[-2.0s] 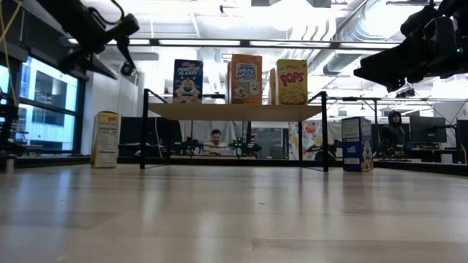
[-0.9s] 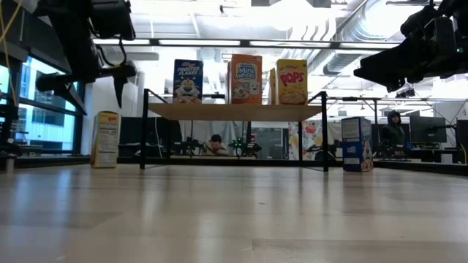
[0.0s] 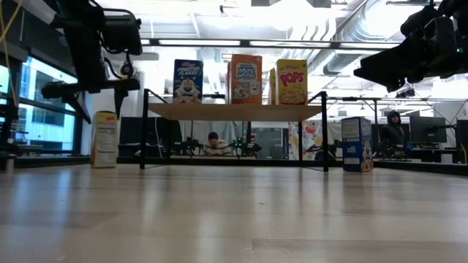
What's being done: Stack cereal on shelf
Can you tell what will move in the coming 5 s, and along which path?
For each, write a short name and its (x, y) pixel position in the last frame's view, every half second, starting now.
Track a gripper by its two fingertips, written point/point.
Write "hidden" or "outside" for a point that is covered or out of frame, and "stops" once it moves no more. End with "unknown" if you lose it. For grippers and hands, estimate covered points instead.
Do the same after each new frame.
yellow Pops cereal box: (105, 140) (102, 139) (112, 124) (122, 110) (175, 88) (201, 98) (215, 117) (227, 137) stops
robot's left gripper: (93, 121)/(117, 118) (97, 122)/(113, 120) (96, 111)/(111, 108) (106, 97)/(118, 91) (166, 71)/(172, 61) (201, 70)/(204, 62) (222, 92)/(224, 86) (230, 110)/(231, 106) (228, 112)/(230, 108) (223, 98)/(225, 91) (202, 54)/(204, 43)

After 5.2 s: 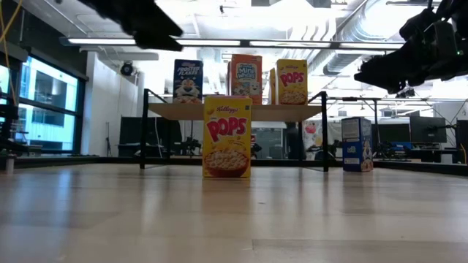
robot's left gripper: (184, 48)/(183, 36) (155, 41)/(151, 24) (153, 36)/(149, 19) stops
robot's right gripper: (359, 74)/(353, 82) (360, 75)/(353, 83) (360, 72)/(353, 81) (359, 68)/(353, 79) (363, 67)/(353, 79) (359, 67)/(352, 83) (360, 15)/(351, 34) (322, 9)/(319, 26) (296, 28)/(293, 48) (274, 49)/(272, 64) (253, 72)/(254, 83)

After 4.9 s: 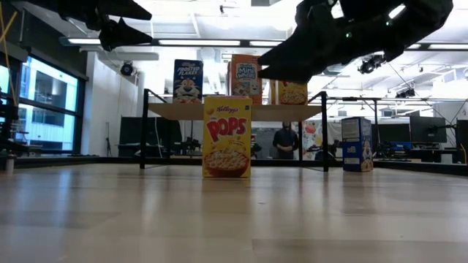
yellow Pops cereal box: (227, 137) (227, 137) (227, 137) (227, 137) (227, 137) (227, 137) (227, 136) (227, 129) (245, 104) (268, 75) (286, 52)
robot's right gripper: (258, 69)/(258, 80) (244, 81)/(247, 91) (229, 88)/(233, 95) (225, 97)/(229, 103) (233, 109)/(236, 114) (235, 112)/(237, 116) (235, 113)/(237, 115) (235, 110)/(237, 113) (247, 83)/(247, 88) (274, 53)/(273, 59) (292, 34)/(292, 39)

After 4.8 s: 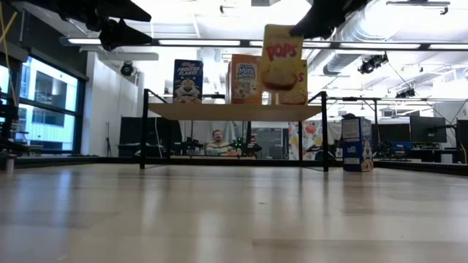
yellow Pops cereal box: (282, 58) (292, 59) (297, 65) (296, 69) (294, 74) (293, 77) stops
robot's right gripper: (288, 41)/(288, 47) (299, 43)/(299, 46) (302, 50)/(300, 54) (299, 56)/(298, 58) (296, 62)/(295, 64) (297, 62)/(296, 65) (297, 64)/(296, 66) (297, 65)/(297, 67) (301, 56)/(301, 59) (322, 47)/(322, 52) (355, 55)/(354, 63)

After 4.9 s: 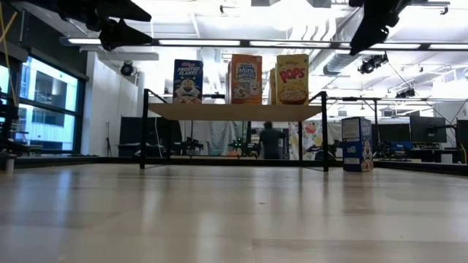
robot's left gripper: (152, 40)/(151, 21) (152, 40)/(151, 21) (153, 39)/(151, 20) (153, 40)/(152, 19) (154, 35)/(153, 16) (155, 32)/(153, 14) stops
robot's right gripper: (348, 52)/(348, 60) (365, 67)/(370, 71) (360, 67)/(377, 73) (357, 73)/(378, 78) (347, 81)/(367, 86) (346, 80)/(366, 85) (350, 82)/(370, 86) (344, 96)/(365, 99) (345, 103)/(366, 106) (338, 102)/(357, 105) (328, 99)/(346, 103)

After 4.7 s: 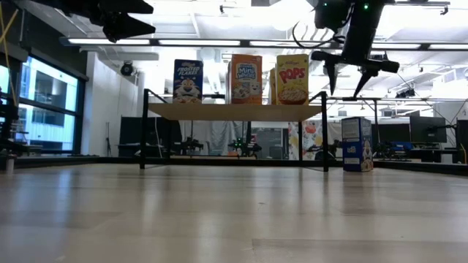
robot's right gripper: (332, 100)/(351, 104) (327, 99)/(346, 103) (331, 101)/(350, 105) (337, 103)/(366, 107) (343, 117)/(373, 117) (340, 123)/(369, 123) (344, 119)/(373, 120) (344, 109)/(369, 114) (349, 113)/(372, 116) (348, 122)/(372, 124) (349, 129)/(372, 130)

